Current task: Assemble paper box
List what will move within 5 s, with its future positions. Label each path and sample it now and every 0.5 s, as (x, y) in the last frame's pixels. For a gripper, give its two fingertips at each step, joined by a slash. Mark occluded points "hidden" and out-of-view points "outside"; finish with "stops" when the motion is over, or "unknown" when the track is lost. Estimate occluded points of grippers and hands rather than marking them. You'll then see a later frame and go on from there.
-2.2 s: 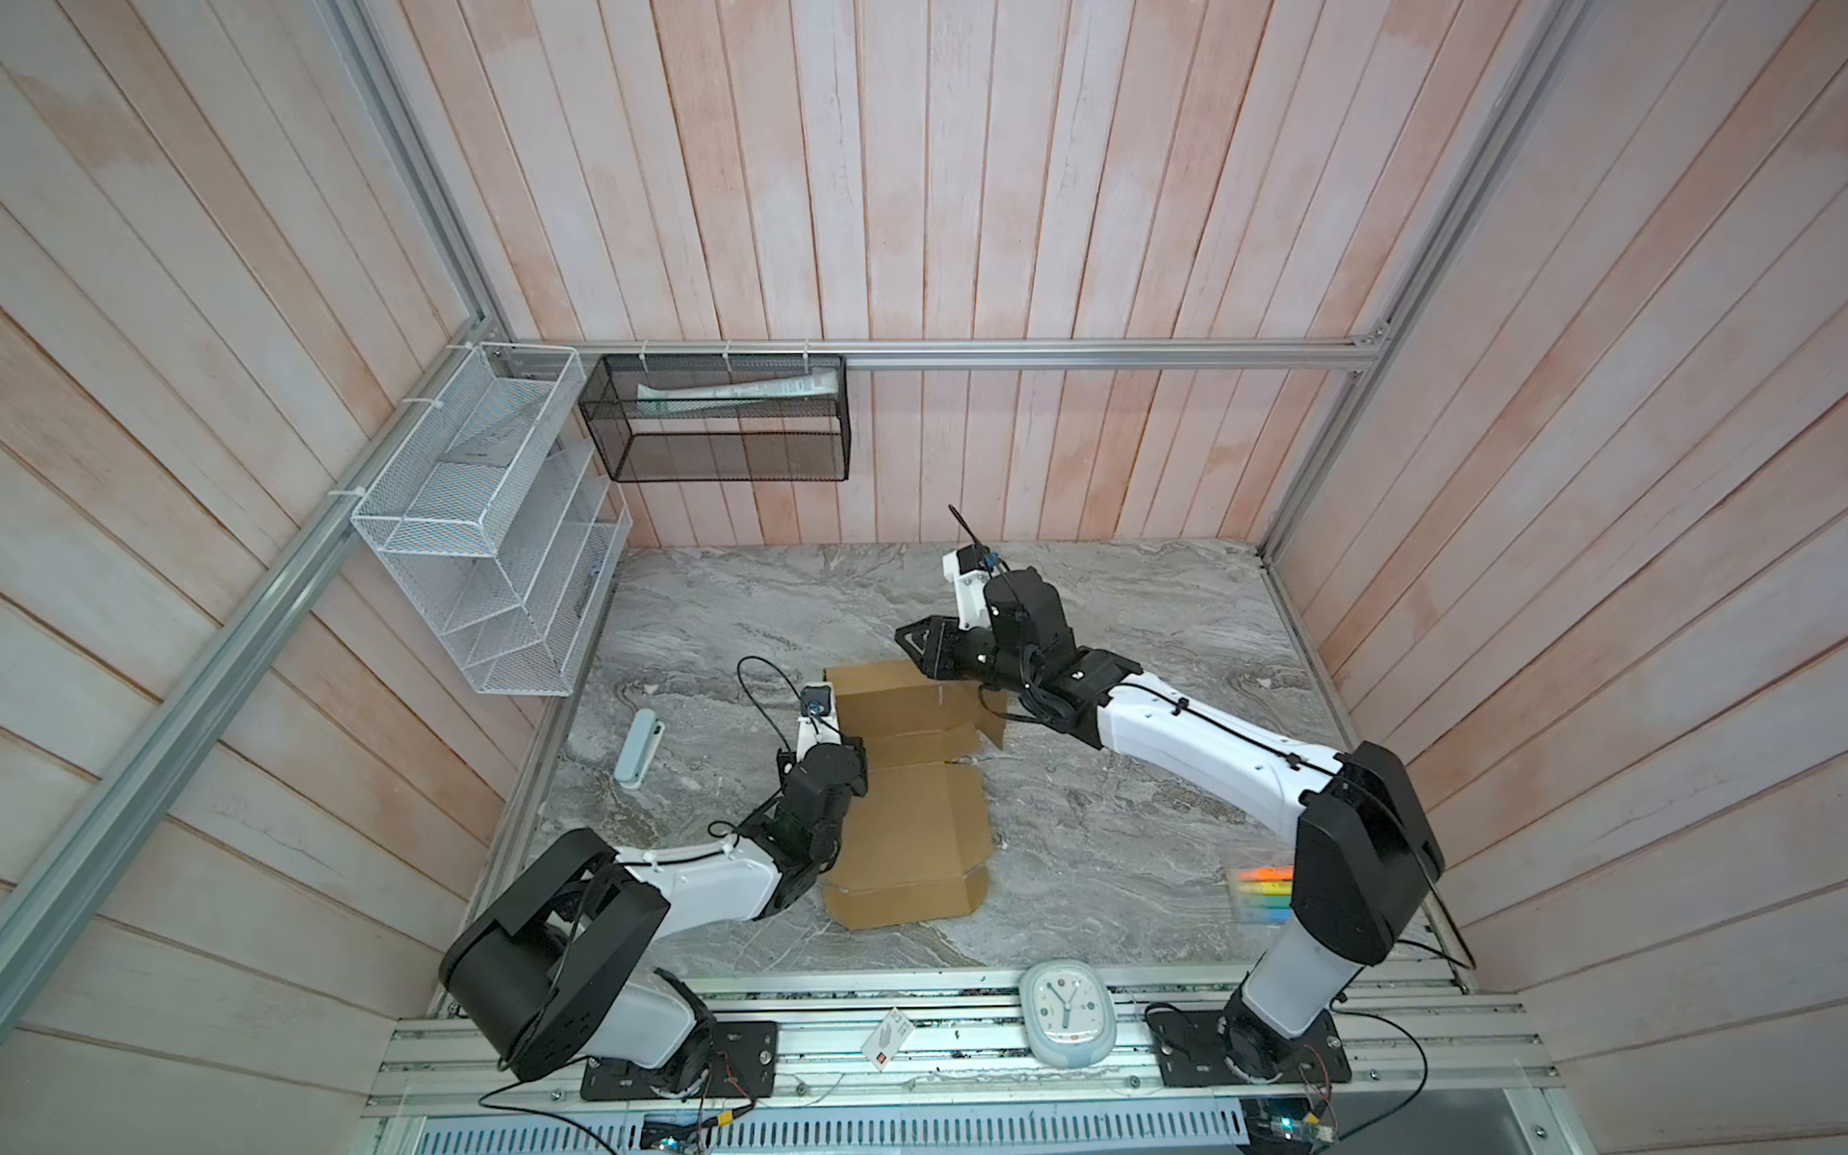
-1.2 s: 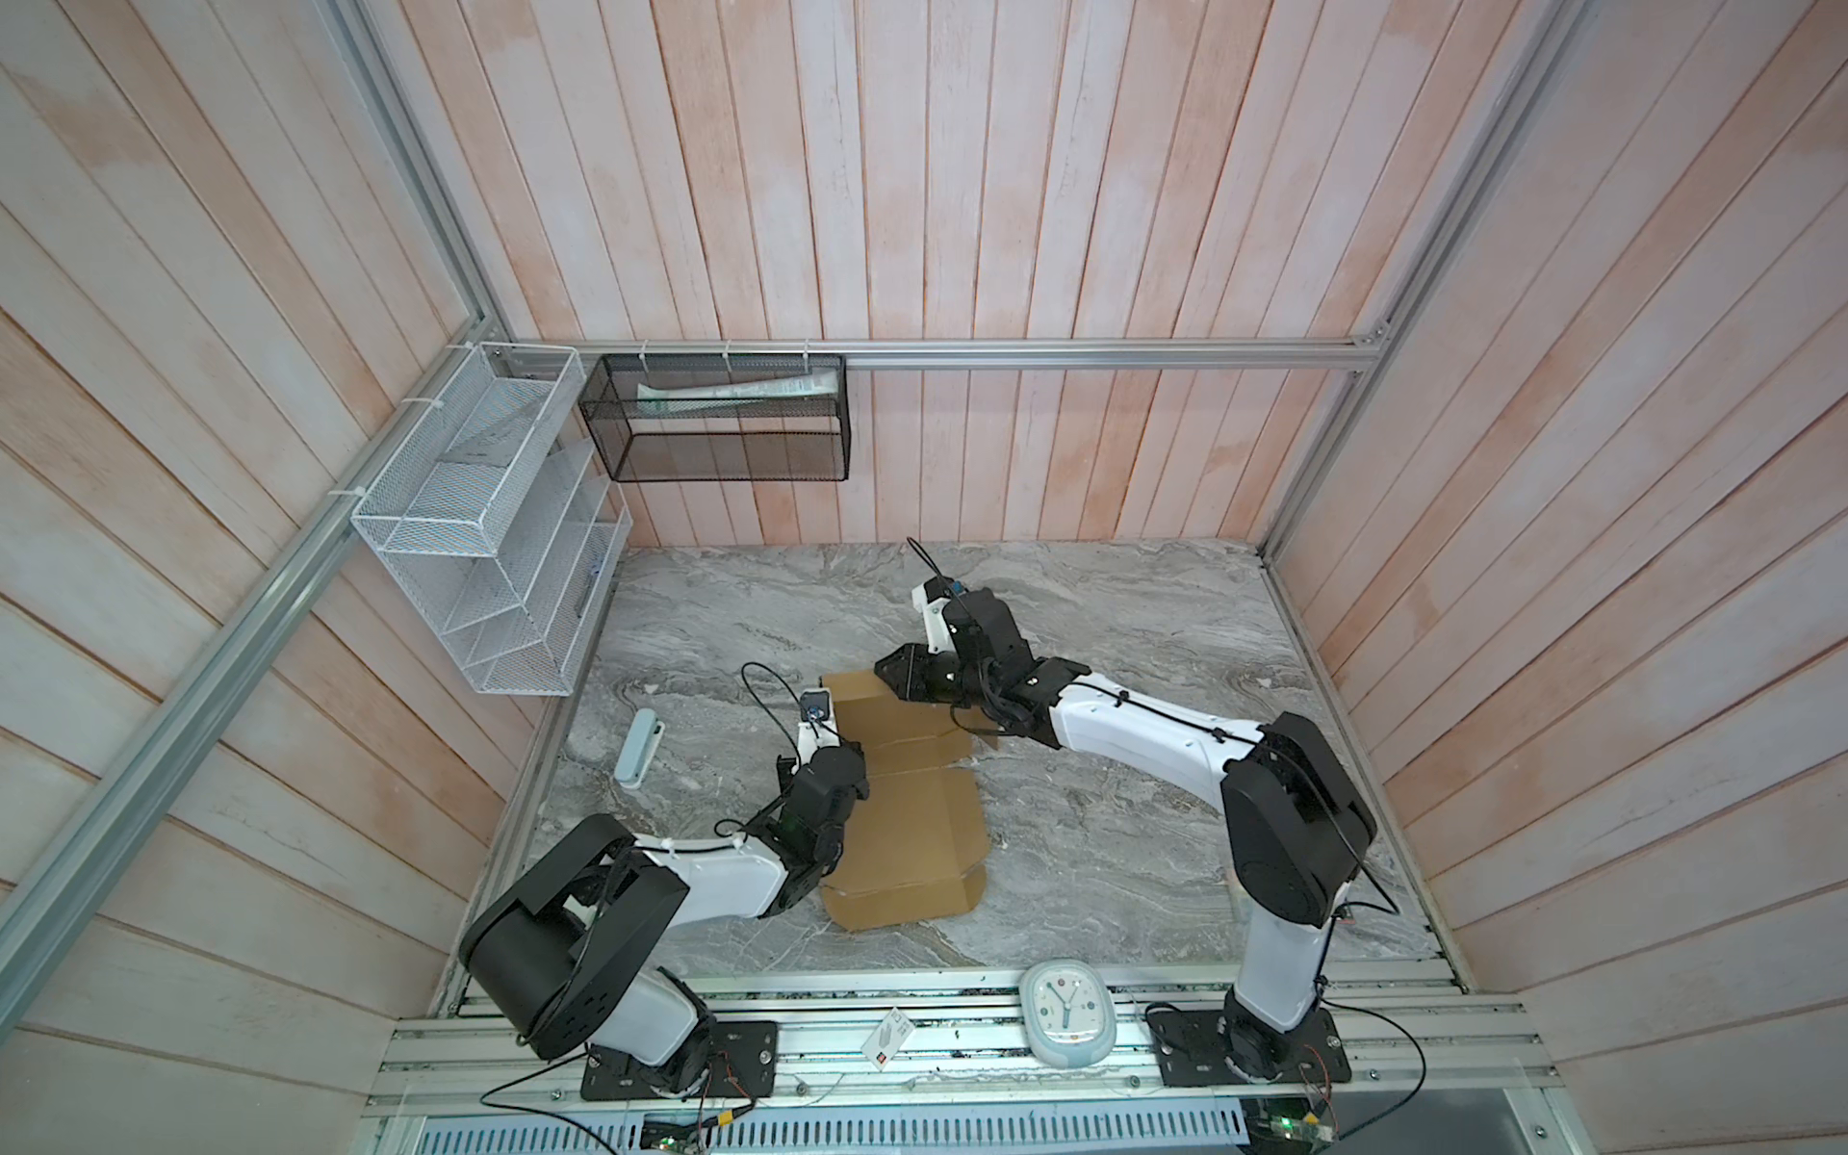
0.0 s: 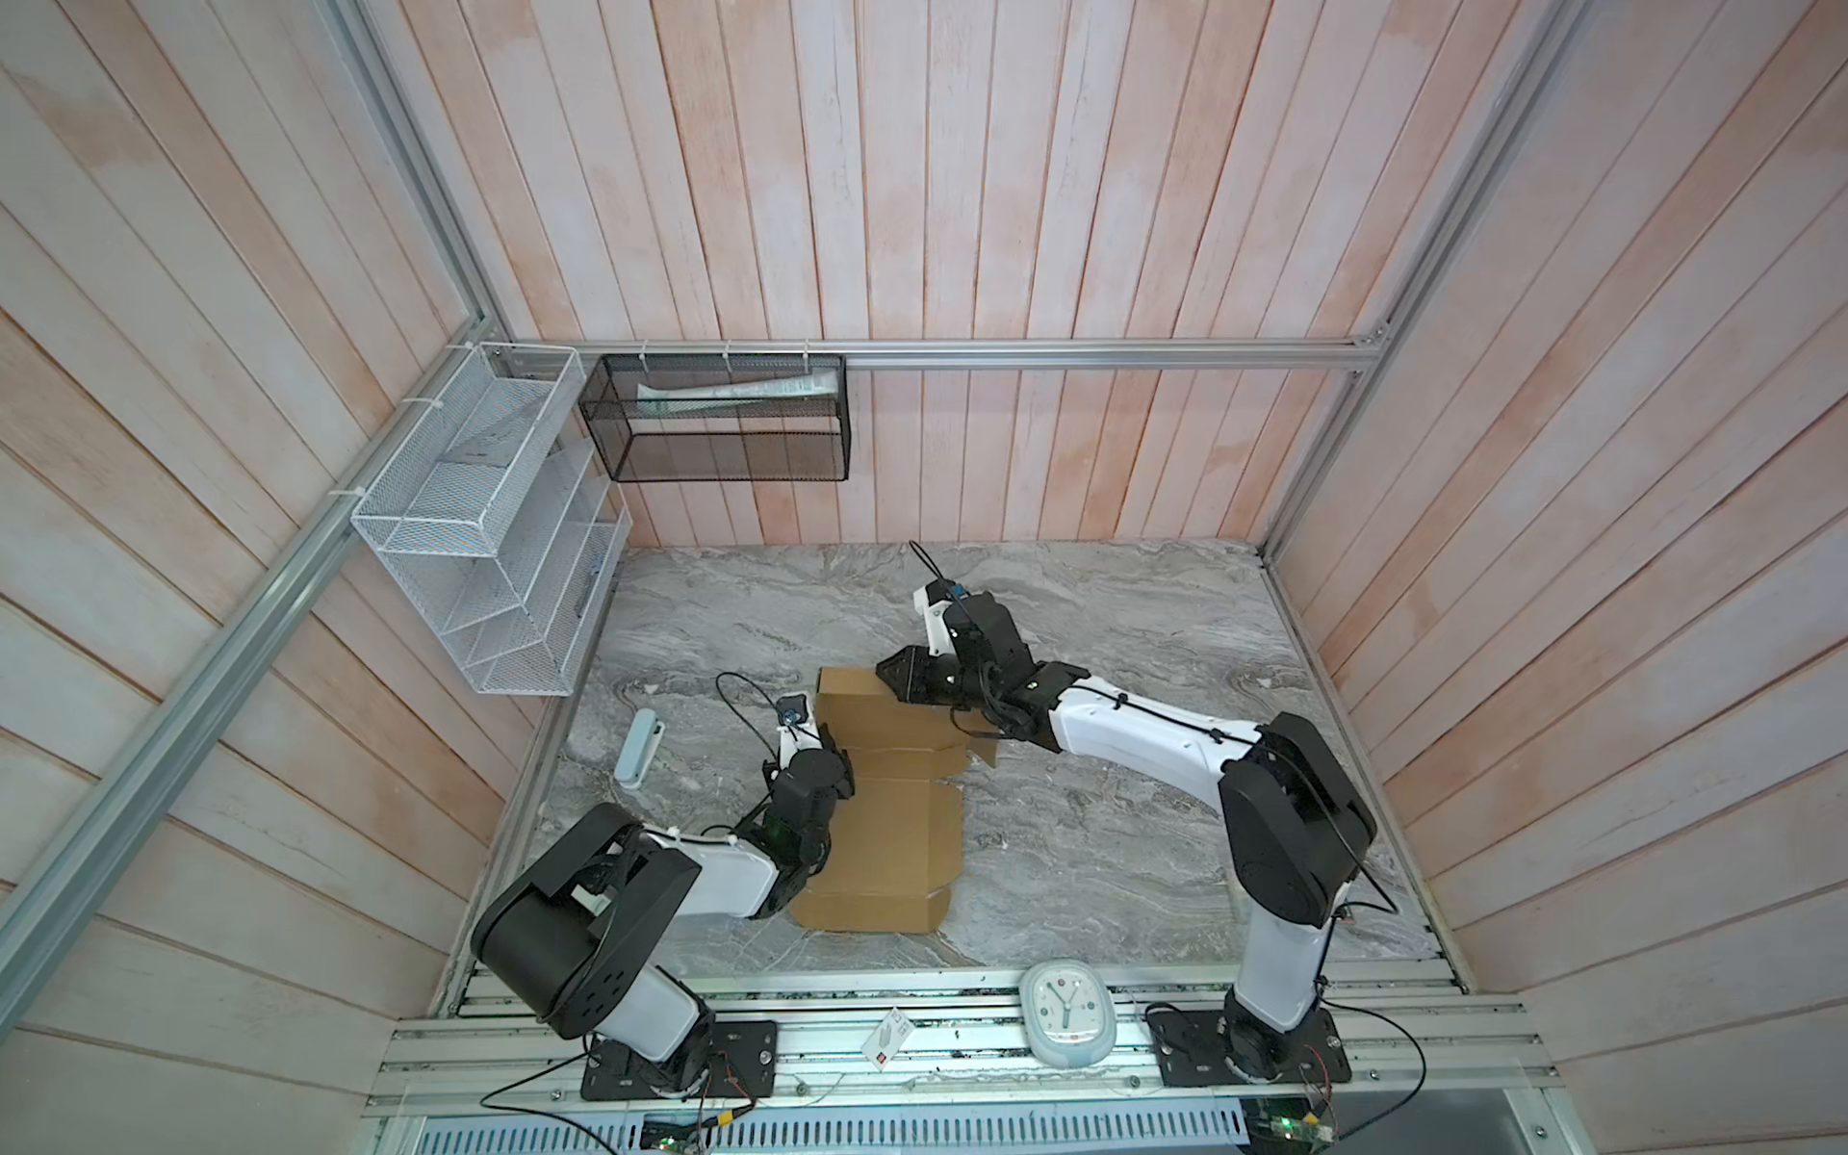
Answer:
robot's right gripper: (878, 669)/(886, 670) (878, 670)/(887, 671) (879, 668)/(887, 669) (868, 662)/(877, 663) (851, 662)/(861, 663) stops

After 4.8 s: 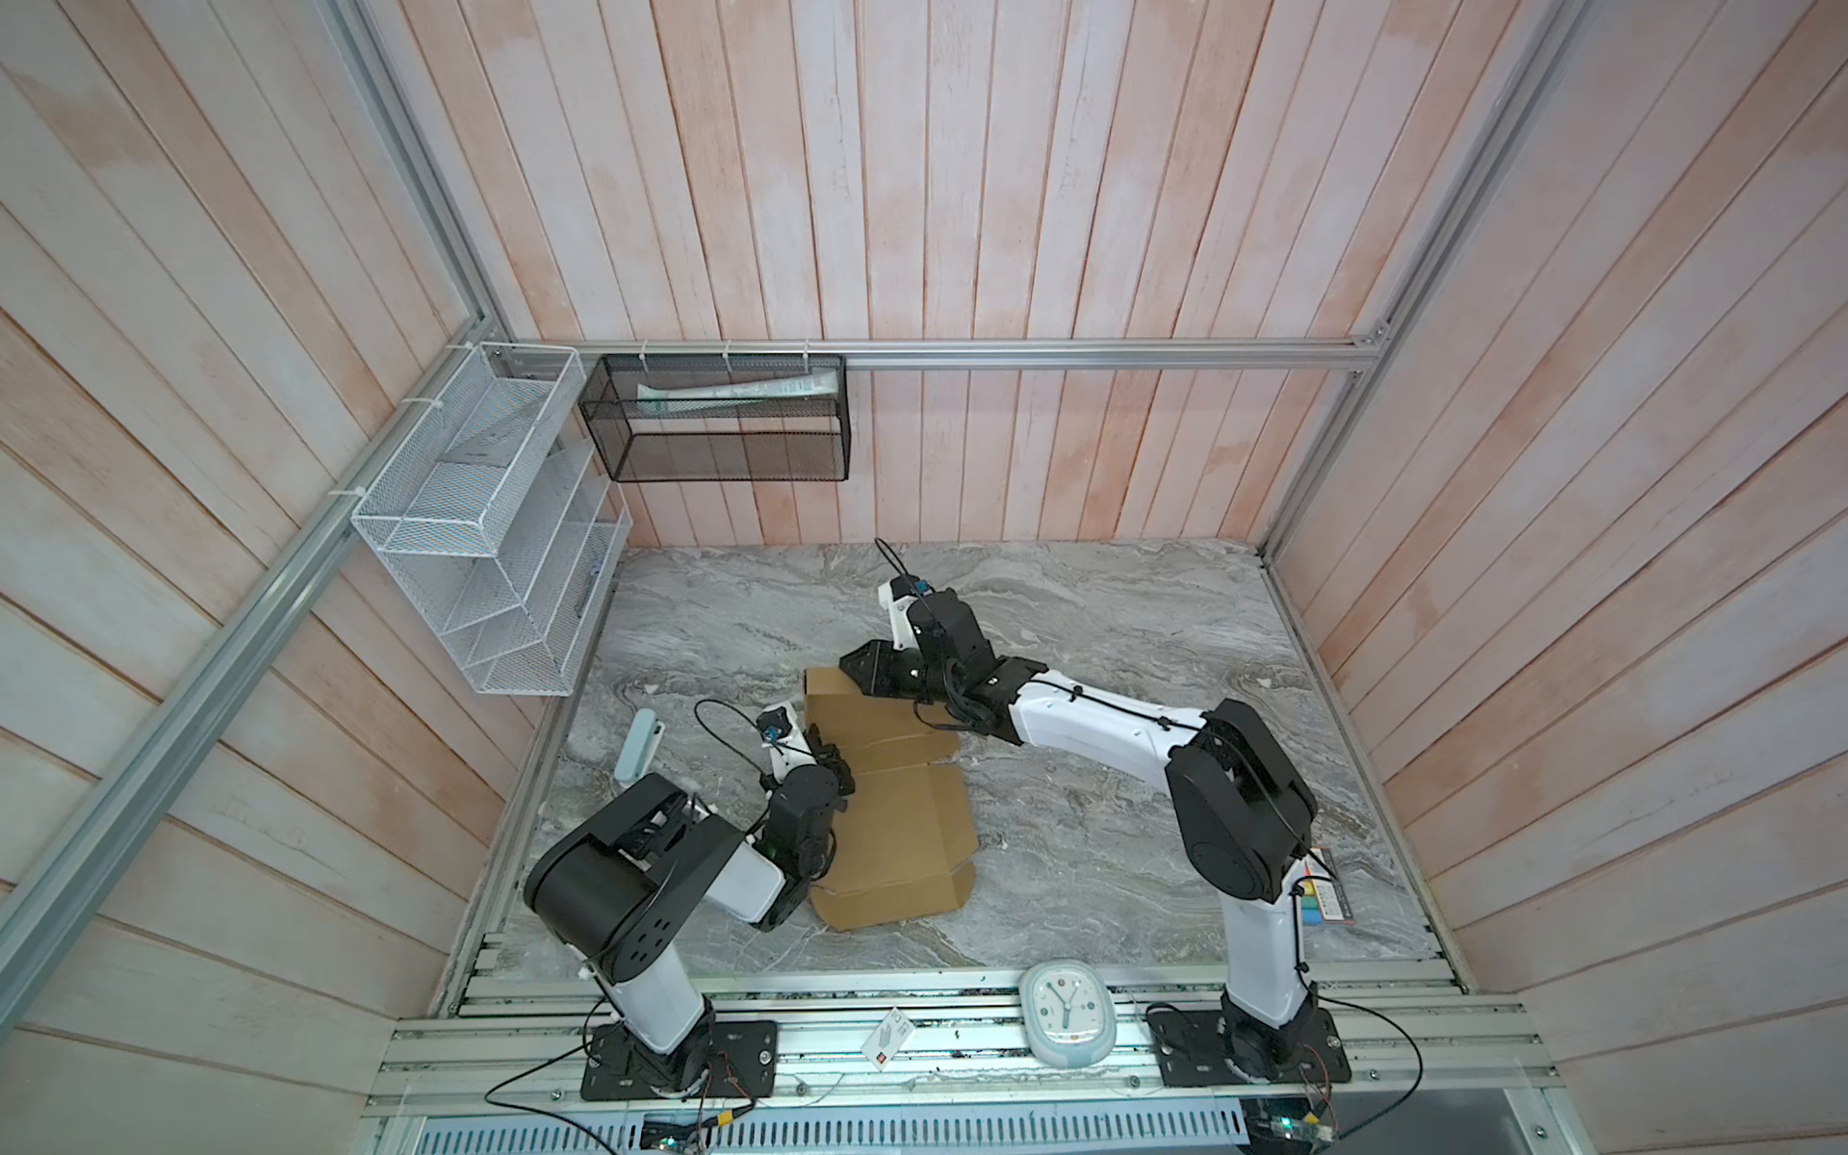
robot's right gripper: (840, 664)/(849, 665) (841, 664)/(849, 666) (840, 664)/(849, 666) (840, 665)/(849, 666) (842, 664)/(850, 665) (842, 664)/(851, 665) (842, 664)/(851, 665) (852, 659)/(874, 663) (894, 638)/(922, 641) (903, 662)/(934, 666) (906, 652)/(939, 654)

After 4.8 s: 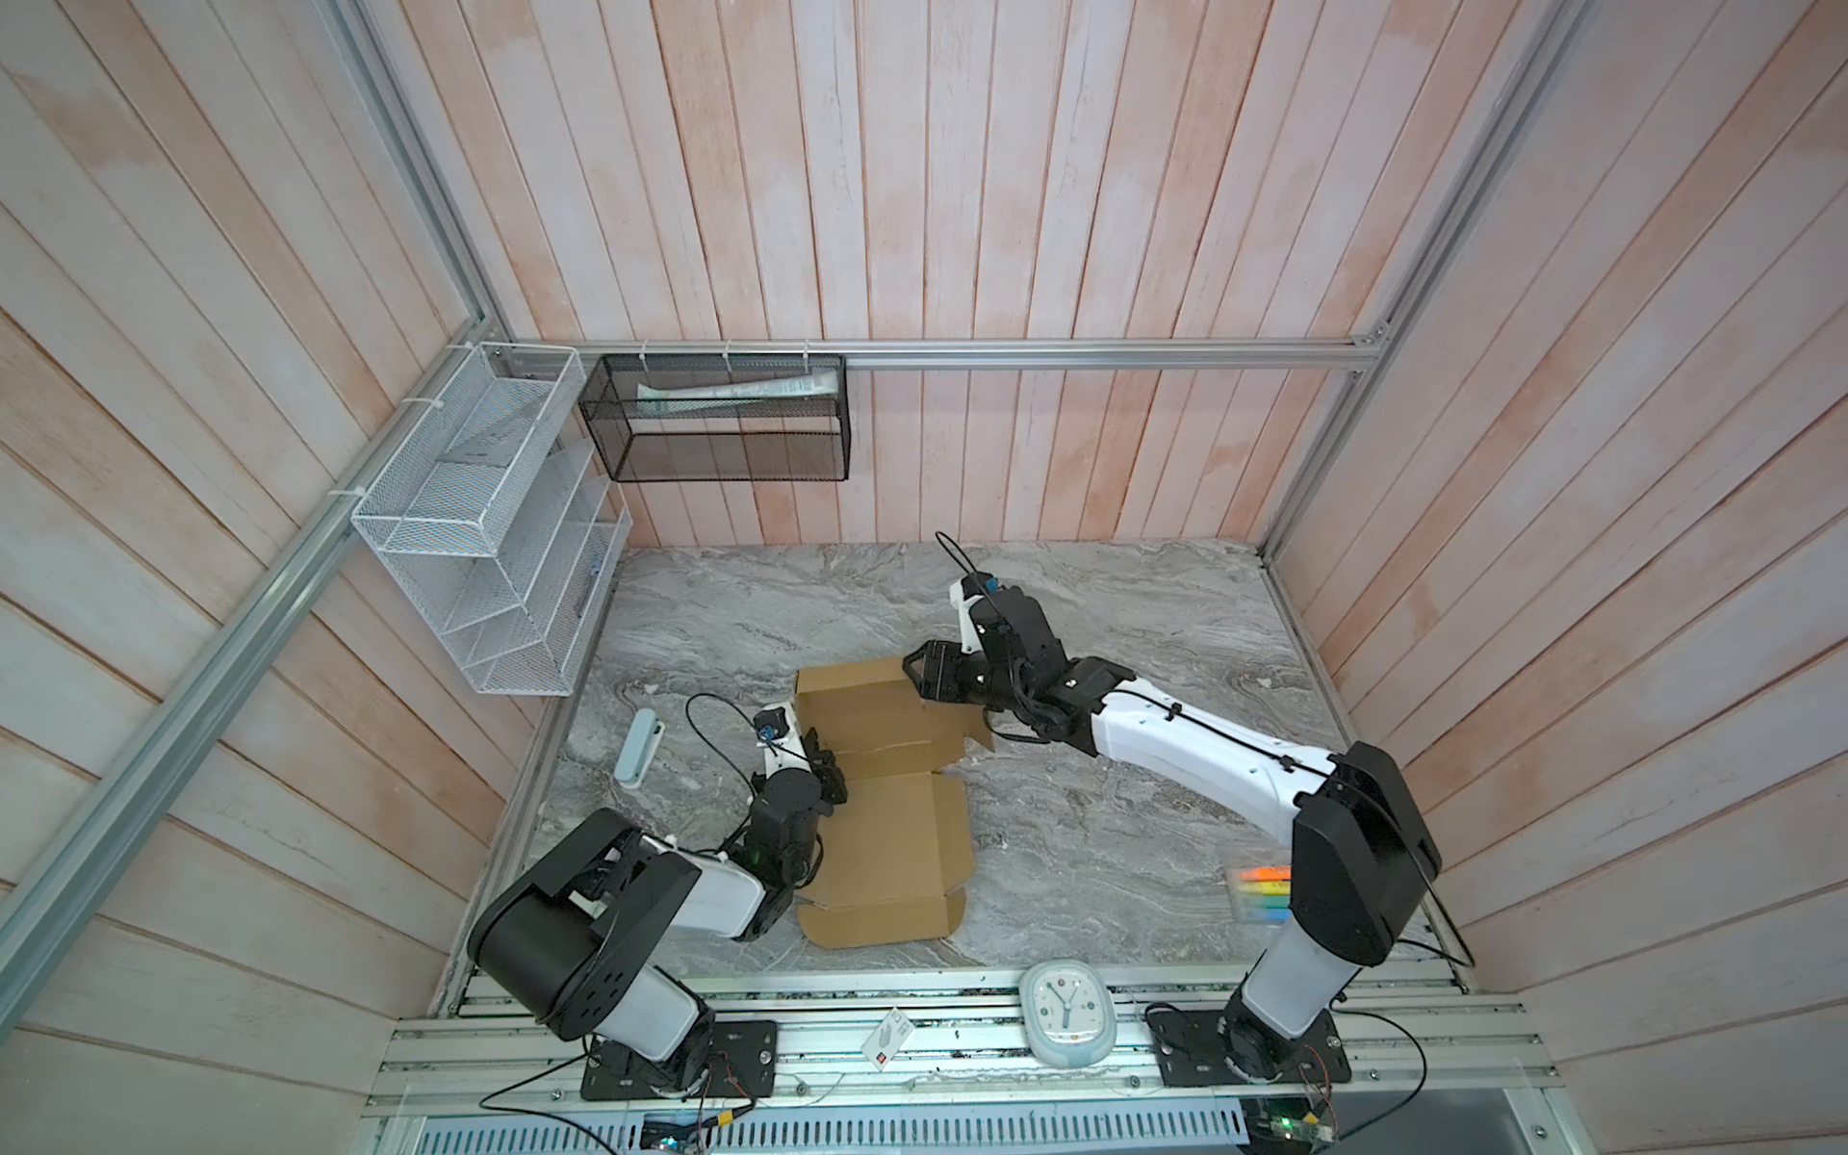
robot's right gripper: (905, 662)/(938, 665) (906, 659)/(941, 661) (901, 660)/(933, 661) (888, 665)/(913, 666) (882, 662)/(904, 665) (914, 674)/(947, 673) (920, 725)/(953, 721) (921, 736)/(953, 734) (930, 743)/(962, 742) (919, 729)/(951, 728) (904, 720)/(935, 717)

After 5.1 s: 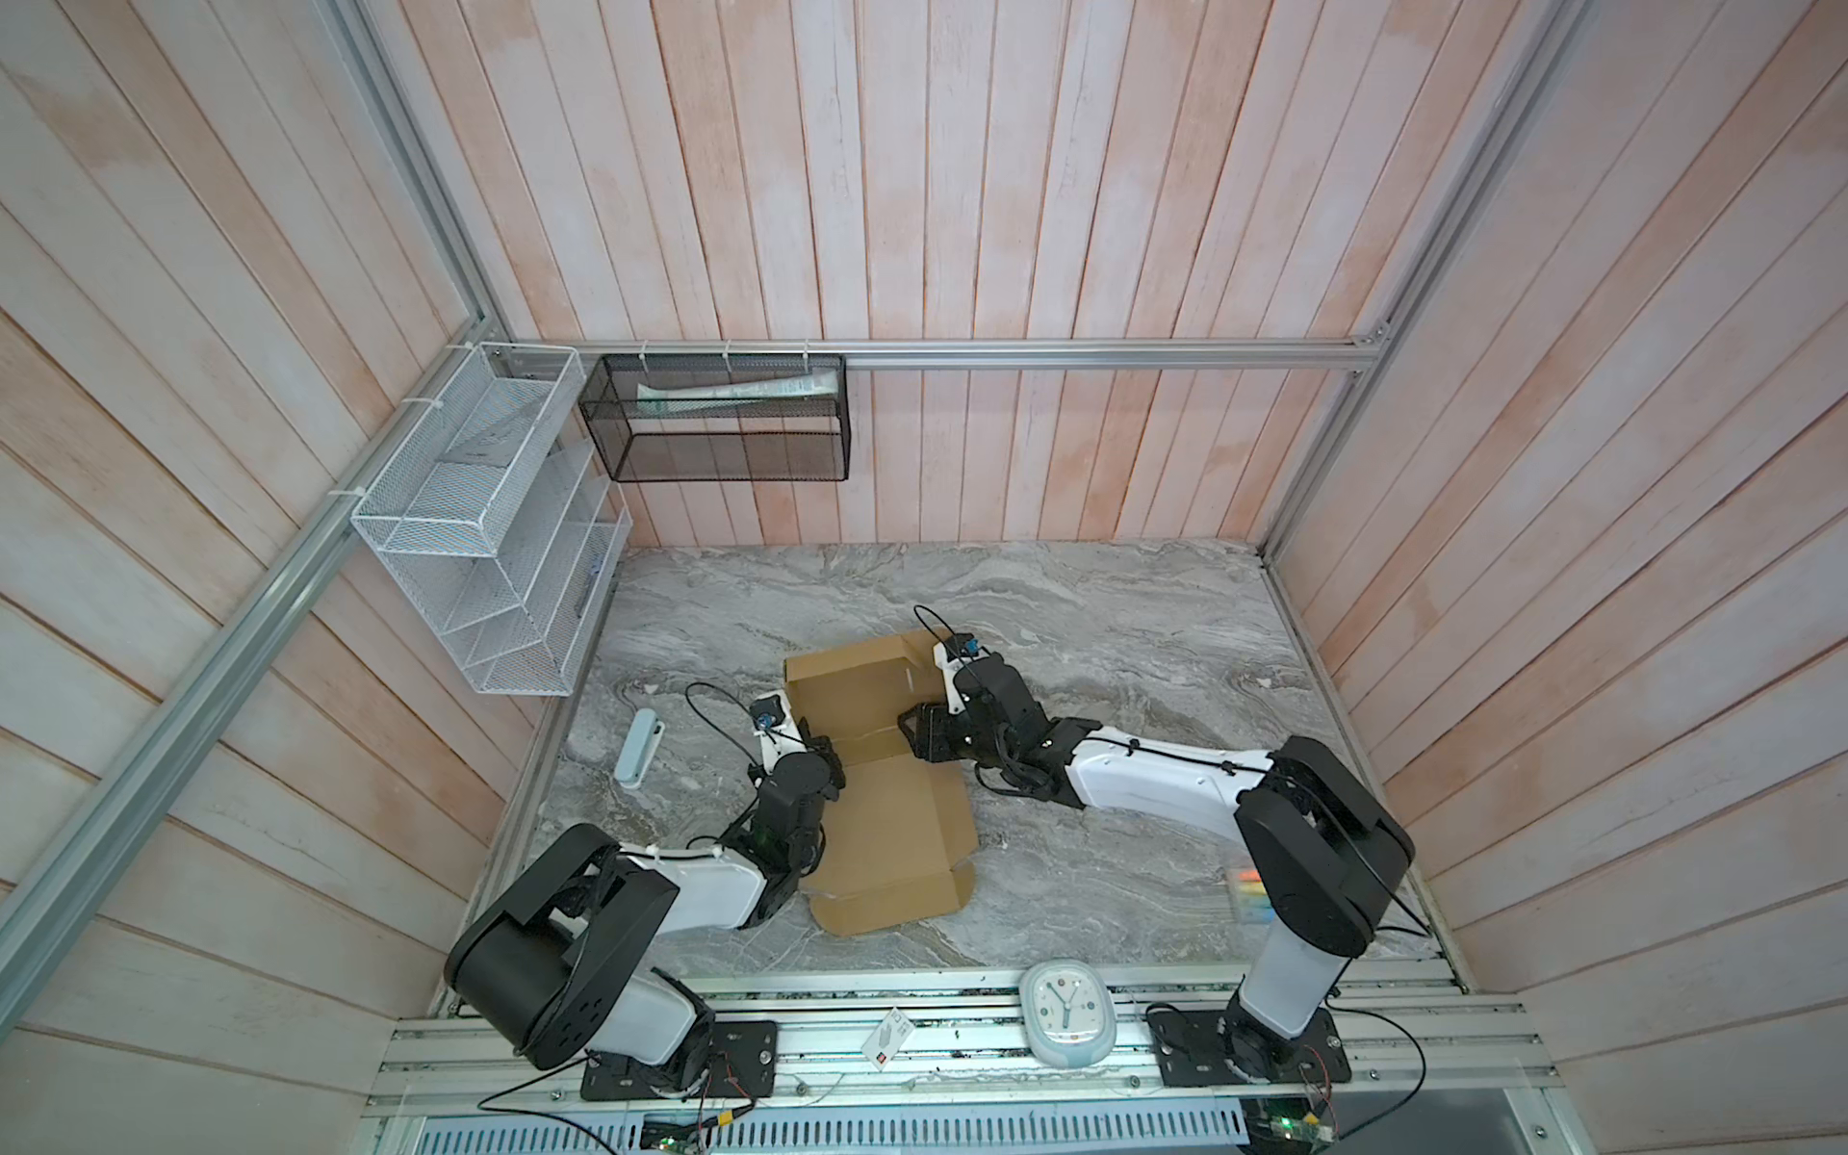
robot's right gripper: (900, 720)/(931, 717) (884, 720)/(914, 716) (946, 694)/(976, 690) (1052, 652)/(1080, 652) (1009, 682)/(1032, 674) (977, 690)/(995, 678) (965, 701)/(979, 687) (952, 708)/(965, 694) (927, 708)/(943, 694) (920, 713)/(940, 697) (913, 720)/(933, 703)

